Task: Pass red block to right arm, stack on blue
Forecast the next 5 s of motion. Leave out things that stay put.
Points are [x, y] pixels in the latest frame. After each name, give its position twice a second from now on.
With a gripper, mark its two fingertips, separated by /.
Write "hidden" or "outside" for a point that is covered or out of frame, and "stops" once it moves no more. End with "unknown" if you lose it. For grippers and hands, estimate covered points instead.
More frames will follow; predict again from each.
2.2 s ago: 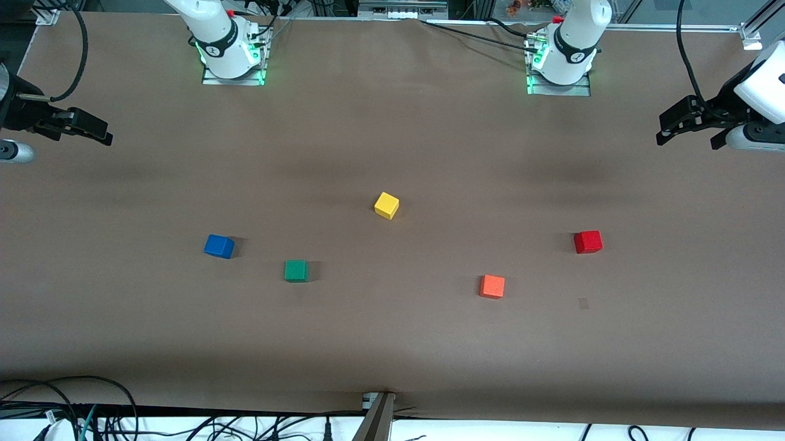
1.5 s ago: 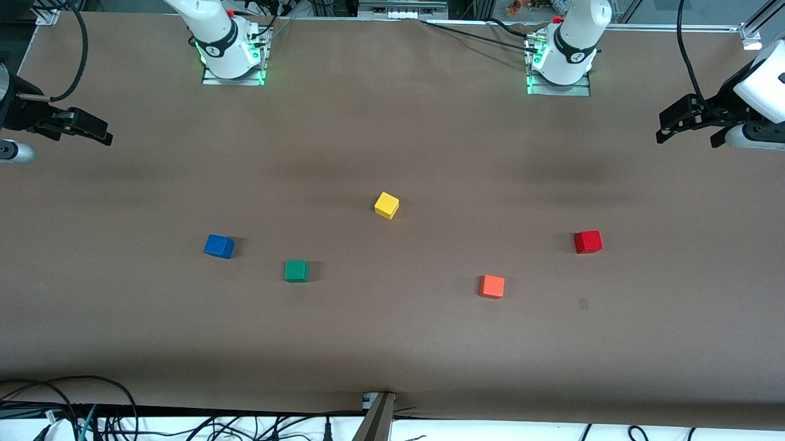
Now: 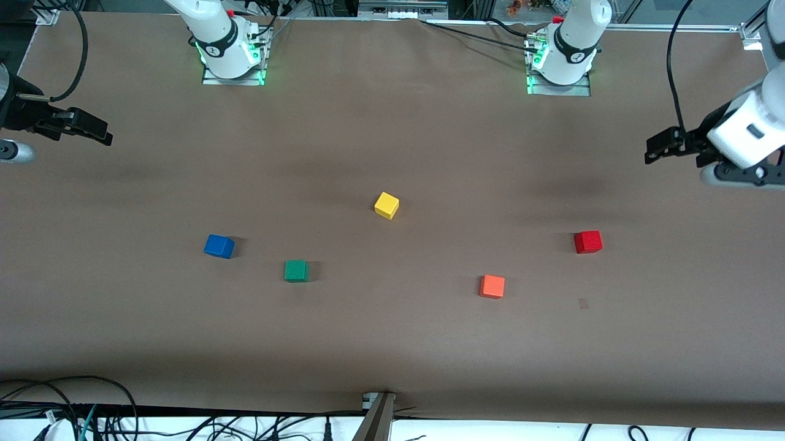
red block: [587, 243] [587, 243] [587, 243] [587, 243] [587, 243] [587, 243] [589, 243] [594, 243] [592, 241] [553, 238] [493, 230]
robot's left gripper: [647, 159]/[694, 163] [634, 176]/[678, 178] [605, 200]/[644, 197] [581, 230]/[615, 229] [575, 240]/[607, 239] [571, 240]/[602, 239] [573, 239]/[597, 240] [585, 237]/[604, 241] [594, 234]/[615, 242] [550, 227]/[563, 244] [489, 217]/[493, 240]
robot's right gripper: [62, 136]/[108, 141] [61, 136]/[108, 141] [61, 136]/[108, 141] [61, 136]/[108, 141] [61, 136]/[108, 141] [61, 136]/[108, 141] [61, 136]/[108, 141] [61, 136]/[108, 141] [70, 133]/[116, 137] [109, 138]/[146, 138] [196, 166]/[216, 167]

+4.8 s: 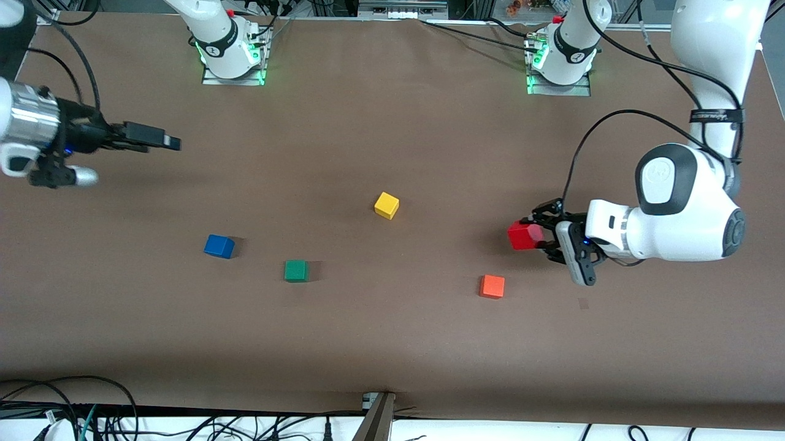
red block: [525, 235] [457, 224] [385, 194] [346, 175] [342, 175] [342, 176] [342, 177] [342, 177] [342, 178] [341, 178] [328, 181]
robot's left gripper: [520, 222]/[527, 243] [453, 209]/[454, 233] [385, 181]/[383, 206] [344, 160]/[342, 187] [342, 160]/[340, 187] [343, 162]/[341, 188] [343, 162]/[341, 189] [343, 163]/[341, 189] [343, 163]/[341, 189] [355, 156]/[352, 201] [446, 169]/[446, 215]
robot's right gripper: [150, 148]/[179, 146] [243, 191]/[254, 195] [296, 201]/[298, 208] [320, 196]/[316, 203] [314, 183]/[307, 190] [324, 172]/[319, 183] [341, 168]/[340, 178] [348, 170]/[348, 178] [352, 173]/[352, 177] [350, 174]/[351, 178] [339, 175]/[345, 176]

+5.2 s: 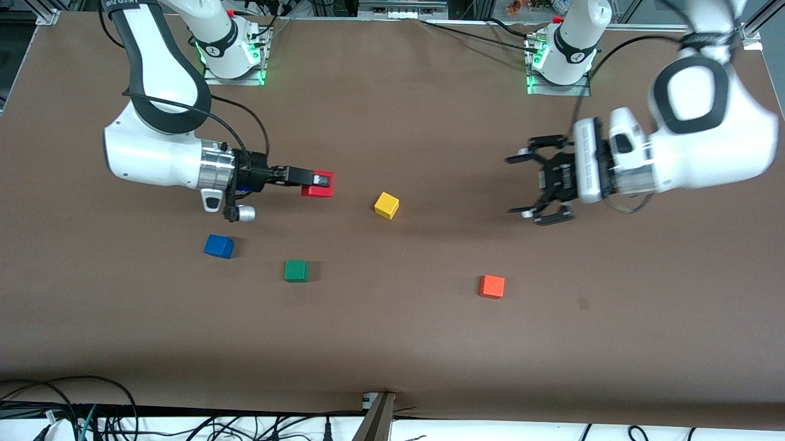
red block: [318, 184] [275, 204] [241, 223] [210, 240] stops
robot's left gripper: [508, 164]/[510, 210] [609, 144]/[627, 186] [634, 124]/[674, 152] [655, 147]/[704, 170] [644, 162]/[697, 167] [661, 161]/[713, 164] [656, 160]/[707, 164] [654, 160]/[706, 164] [653, 168]/[706, 173] stops
robot's right gripper: [319, 183]/[329, 183] [269, 204]/[285, 202] [215, 225]/[235, 222] [202, 242]/[222, 240] [201, 244]/[221, 242] [200, 243]/[219, 241] [195, 243]/[222, 241] [183, 241]/[217, 238] [128, 234]/[171, 233] [73, 200]/[121, 201] [60, 162]/[108, 164]

